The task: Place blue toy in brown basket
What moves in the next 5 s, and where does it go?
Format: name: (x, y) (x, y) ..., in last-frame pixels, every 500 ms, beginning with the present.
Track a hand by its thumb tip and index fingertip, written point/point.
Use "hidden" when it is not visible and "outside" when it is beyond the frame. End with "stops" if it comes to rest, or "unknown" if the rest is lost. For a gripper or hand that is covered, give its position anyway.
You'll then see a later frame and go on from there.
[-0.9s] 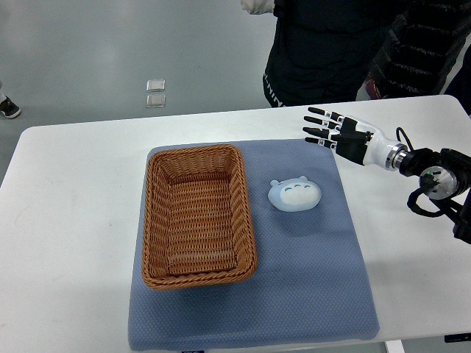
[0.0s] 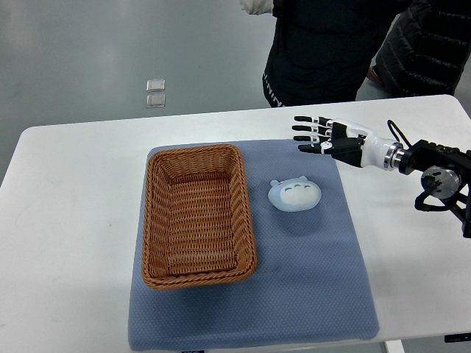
light blue plush toy: (295, 195) (295, 195) (295, 195) (295, 195) (295, 196) (296, 192) (271, 158) (241, 157) (211, 182) (186, 206) (186, 206)
black and white robot hand: (318, 122)/(294, 118) (311, 169)/(284, 144) (304, 202)/(276, 162) (302, 214)/(273, 172) (303, 215)/(279, 180) (300, 200)/(286, 177) (276, 165)/(267, 141) (248, 165)/(235, 135) (222, 193)/(199, 154) (204, 214)/(175, 168) (249, 166)/(224, 135)

